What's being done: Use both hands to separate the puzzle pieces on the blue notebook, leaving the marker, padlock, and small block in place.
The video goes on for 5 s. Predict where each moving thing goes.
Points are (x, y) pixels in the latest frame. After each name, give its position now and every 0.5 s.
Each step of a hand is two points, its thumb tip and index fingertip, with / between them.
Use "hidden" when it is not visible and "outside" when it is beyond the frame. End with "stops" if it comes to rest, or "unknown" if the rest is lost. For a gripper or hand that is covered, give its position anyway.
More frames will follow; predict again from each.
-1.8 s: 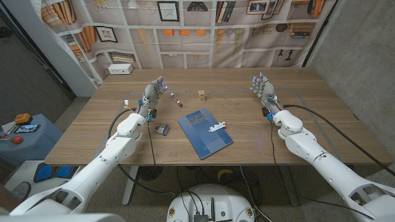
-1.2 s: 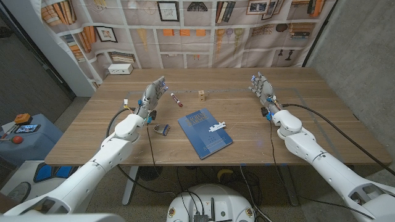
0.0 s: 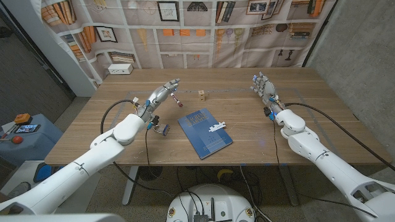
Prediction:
left robot hand: (177, 85)/(180, 79) (184, 91)/(186, 84) (190, 98)/(192, 91) (197, 105)/(199, 96) (203, 112)/(206, 104) (207, 119)/(211, 110) (211, 125)/(215, 115) (213, 130)/(217, 120) (213, 133)/(218, 123) (214, 134)/(218, 125) (214, 136)/(218, 126)

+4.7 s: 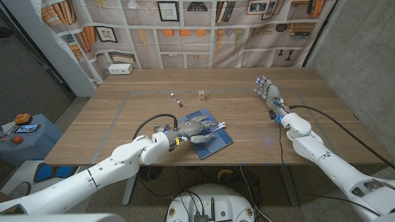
right robot hand: (254, 90)/(257, 81) (254, 90)/(257, 81) (254, 90)/(257, 80) (254, 89)/(256, 80) (253, 88)/(253, 79) (251, 86)/(249, 79) (249, 85)/(245, 78) (244, 88)/(242, 81) (241, 95)/(239, 85) (239, 103)/(235, 89) (239, 108)/(233, 92)

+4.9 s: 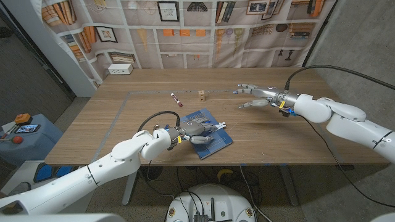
right robot hand: (239, 107)/(233, 92) (238, 112)/(231, 95) (237, 116)/(229, 99) (236, 118)/(227, 102) (232, 122)/(224, 106) (230, 125)/(222, 109) (230, 127)/(221, 112) (230, 128)/(220, 115) (229, 129)/(219, 117) stops

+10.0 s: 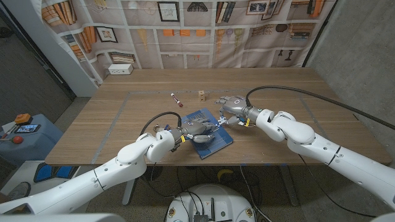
white puzzle piece: (222, 120) (223, 117) (224, 114) (226, 110) (228, 107) (232, 103) (234, 101) (236, 100) (236, 101) (237, 103) (238, 105)
left robot hand: (215, 136)/(218, 127) (215, 137)/(218, 128) (215, 137)/(218, 128) (214, 136)/(218, 128) (213, 131)/(216, 123) (210, 123)/(212, 115) (205, 114)/(205, 106) (195, 104)/(194, 96) (184, 96)/(182, 89) (174, 90)/(172, 85) (167, 88)/(165, 83)
right robot hand: (225, 123)/(222, 117) (225, 120)/(222, 113) (226, 116)/(223, 110) (228, 113)/(225, 107) (231, 109)/(228, 103) (234, 105)/(232, 99) (237, 103)/(235, 97) (238, 102)/(236, 96) (238, 103)/(236, 97) (238, 105)/(237, 99) (239, 107)/(238, 101)

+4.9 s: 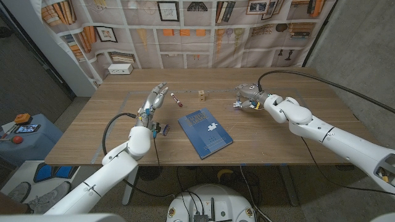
left robot hand: (168, 88)/(166, 83) (164, 88)/(162, 84) (162, 88)/(159, 84) (160, 88)/(158, 84) (159, 88)/(157, 84) (159, 88)/(156, 84) (157, 88)/(155, 83) (154, 87)/(151, 82) (154, 87)/(151, 82) (156, 86)/(153, 81) (159, 85)/(155, 80)
right robot hand: (239, 107)/(238, 101) (239, 110)/(238, 103) (239, 112)/(238, 105) (238, 113)/(237, 103) (237, 113)/(237, 101) (237, 107)/(238, 96) (239, 100)/(240, 91) (241, 94)/(242, 85) (245, 91)/(244, 82) (248, 91)/(247, 81) (251, 90)/(251, 79)

